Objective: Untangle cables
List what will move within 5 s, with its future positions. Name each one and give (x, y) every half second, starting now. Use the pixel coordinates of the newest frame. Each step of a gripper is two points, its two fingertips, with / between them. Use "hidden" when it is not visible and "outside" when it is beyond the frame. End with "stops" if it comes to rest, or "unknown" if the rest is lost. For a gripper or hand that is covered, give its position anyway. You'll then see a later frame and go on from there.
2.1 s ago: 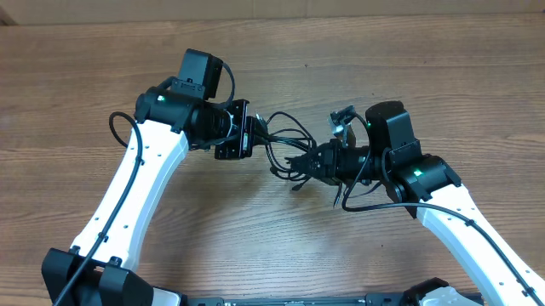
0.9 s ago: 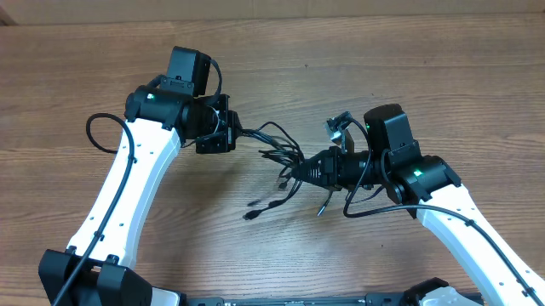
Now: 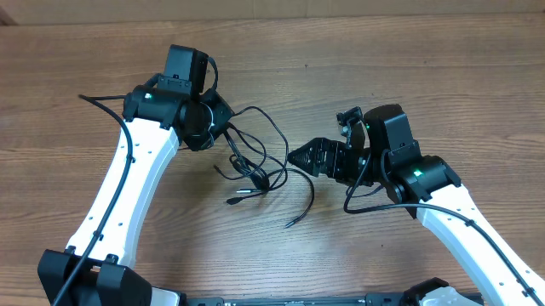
tangled black cables: (261, 167) (261, 167) (261, 167) (266, 162) (273, 156) (280, 149) (263, 148) (255, 147) (251, 147) stops
robot's left gripper: (223, 125)/(223, 125) (224, 129)/(224, 129) (228, 130)/(228, 129) (228, 126)/(228, 126) (222, 125)/(223, 125) (248, 120)/(248, 120) (227, 115)/(227, 114) (224, 114)/(225, 114) (222, 114)/(222, 114) (222, 114)/(222, 114) (219, 125)/(226, 113)
robot's right gripper: (291, 160)/(319, 167) (292, 162)/(320, 170) (293, 165)/(321, 173) (293, 165)/(321, 174) (291, 156)/(318, 167) (274, 163)/(305, 172) (290, 172)/(326, 182) (281, 165)/(315, 155) (269, 175)/(291, 143) (264, 176)/(275, 151) (266, 159)/(266, 159)

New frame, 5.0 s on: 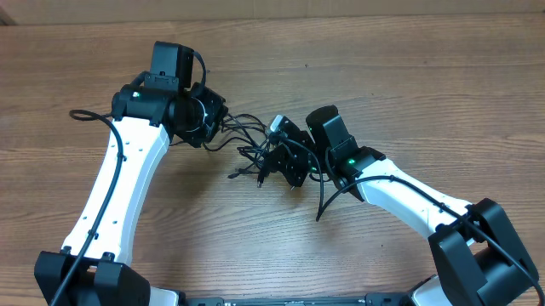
tangled black cables: (250, 146) (275, 139) (290, 133) (293, 129) (297, 122) (299, 124) (298, 128) (295, 129) (288, 129) (283, 133) (279, 137)
robot's left gripper: (219, 125)/(226, 113) (203, 149)/(238, 121) (214, 153)/(254, 142) (237, 112)/(283, 123) (271, 110)/(309, 143) (276, 101)/(311, 137) (278, 96)/(297, 113) (288, 105)/(290, 106) (268, 104)/(269, 105) (261, 119)/(261, 119) (269, 123)/(269, 123)
robot's right gripper: (266, 159)/(266, 159) (277, 146)/(277, 146) (310, 125)/(310, 125) (312, 120)/(312, 120) (309, 97)/(309, 97) (306, 98)/(306, 98) (306, 98)/(306, 98) (306, 94)/(305, 100) (307, 86)/(304, 111) (305, 76)/(305, 90) (308, 57)/(330, 56)

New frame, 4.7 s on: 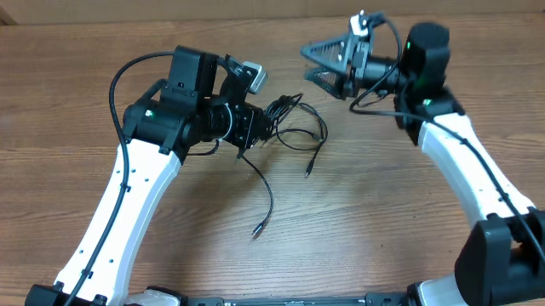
tangled black cables: (283, 136) (277, 137) (273, 147) (268, 152) (263, 156) (265, 162) (263, 161) (263, 162) (261, 163) (257, 166) (256, 164)
robot's left gripper: (268, 123)/(269, 123) (263, 118)/(263, 118) (270, 128)/(270, 128) (274, 120)/(274, 120) (270, 100)/(270, 100) (249, 107)/(249, 107) (251, 111)/(251, 111) (257, 113)/(257, 113) stops
robot's right gripper: (304, 51)/(308, 70) (311, 96)/(331, 71) (287, 134)/(288, 100) (287, 118)/(287, 114) (291, 134)/(291, 133) (299, 140)/(299, 140) (320, 109)/(328, 101) (284, 144)/(290, 105) (270, 141)/(270, 129) (261, 142)/(262, 119) (258, 135)/(258, 113)

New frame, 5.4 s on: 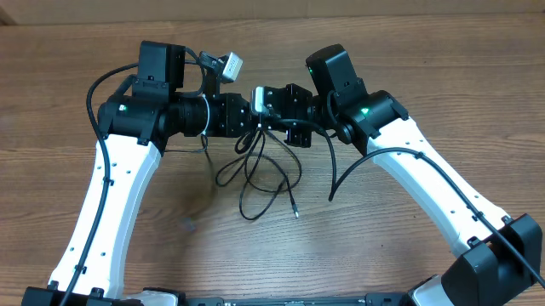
tangled black cables: (255, 162) (266, 174) (276, 189) (294, 150) (284, 149) (272, 163) (270, 165) (269, 167) (267, 167) stops
robot's left gripper: (266, 117)/(267, 117) (247, 121)/(247, 121) (251, 143)/(269, 153) (250, 130)/(275, 153) (255, 106)/(282, 131) (272, 116)/(272, 117) (266, 113)/(266, 113) (269, 116)/(269, 116) (267, 116)/(267, 116) (267, 116)/(267, 116) (254, 112)/(254, 112)
robot's right gripper: (258, 124)/(258, 124) (271, 150)/(271, 149) (281, 156)/(281, 155) (317, 120)/(317, 120) (306, 121)/(306, 121) (294, 135)/(294, 135) (291, 135)/(300, 126) (286, 129)/(287, 128) (273, 139)/(281, 127) (276, 129)/(276, 129) (282, 152)/(282, 152)

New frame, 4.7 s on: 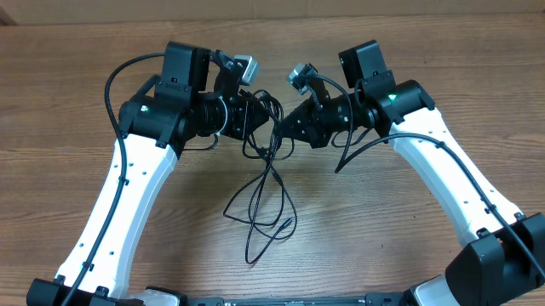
tangled black cables: (266, 167) (261, 171) (250, 176) (259, 176) (269, 177) (265, 181) (258, 184) (273, 176) stops
robot's left gripper: (267, 116)/(267, 116) (243, 111)/(244, 111) (209, 128)/(209, 128) (245, 134)/(245, 134) (264, 134)/(265, 134) (256, 133)/(256, 133) (224, 131)/(224, 131) (263, 136)/(264, 136) (267, 135)/(268, 135) stops
robot's right gripper: (277, 132)/(277, 132) (280, 163)/(280, 163) (279, 159)/(279, 159) (282, 145)/(290, 118) (278, 137)/(279, 132) (282, 142)/(282, 142) (282, 153)/(286, 136) (278, 145)/(283, 126) (280, 138)/(280, 138) (279, 139)/(280, 136) (279, 142)/(279, 138)

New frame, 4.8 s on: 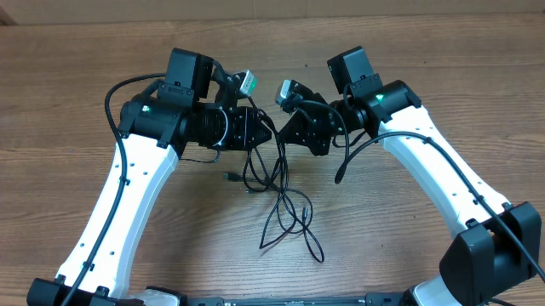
tangled black cables: (277, 178) (277, 178) (279, 182) (272, 182) (255, 167) (259, 166) (279, 156) (232, 76) (266, 106) (300, 120) (303, 123)
robot's left gripper: (270, 135)/(270, 135) (272, 136)/(272, 136) (272, 136)/(272, 136) (235, 128)/(236, 128) (196, 142)/(196, 142) (208, 135)/(208, 135) (272, 112)/(272, 112) (206, 35)/(206, 35) (259, 69)/(294, 87) (276, 78)/(315, 101) (231, 69)/(280, 90)
robot's right gripper: (280, 138)/(280, 138) (275, 146)/(277, 133) (278, 144)/(278, 144) (282, 155)/(282, 155) (303, 129)/(303, 129) (347, 108)/(354, 106) (320, 131)/(341, 116) (381, 111)/(409, 114) (384, 114)/(412, 119) (384, 113)/(412, 118) (370, 114)/(398, 116)

